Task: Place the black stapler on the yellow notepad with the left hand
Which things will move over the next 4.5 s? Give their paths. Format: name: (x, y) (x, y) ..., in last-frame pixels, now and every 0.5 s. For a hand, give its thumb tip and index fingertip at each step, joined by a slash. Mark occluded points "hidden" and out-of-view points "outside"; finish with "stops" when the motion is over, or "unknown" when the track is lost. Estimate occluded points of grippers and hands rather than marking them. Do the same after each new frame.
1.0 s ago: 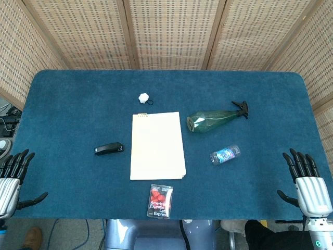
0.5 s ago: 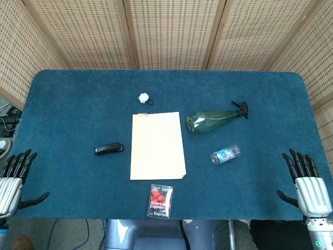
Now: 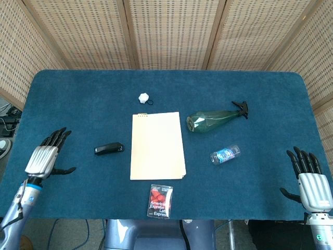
black stapler: (109, 149) (109, 149) (109, 149) (109, 148) (109, 147) (115, 143) (143, 140) (157, 147) (153, 154) (153, 154)
left robot hand: (75, 168)/(71, 131) (98, 158)/(99, 134) (102, 157)/(105, 139) (106, 157)/(108, 142) (108, 155)/(109, 142) (115, 149)/(115, 138) (141, 146)/(143, 135) (156, 152)/(159, 141) (153, 160)/(165, 129) (115, 147)/(116, 110)
right robot hand: (280, 189)/(287, 151) (281, 187)/(287, 151) (281, 188)/(288, 151) (281, 188)/(288, 151) (281, 188)/(288, 151) (282, 188)/(289, 150) (287, 186)/(296, 148) (293, 184)/(305, 147) (293, 184)/(305, 147) (291, 185)/(302, 148)

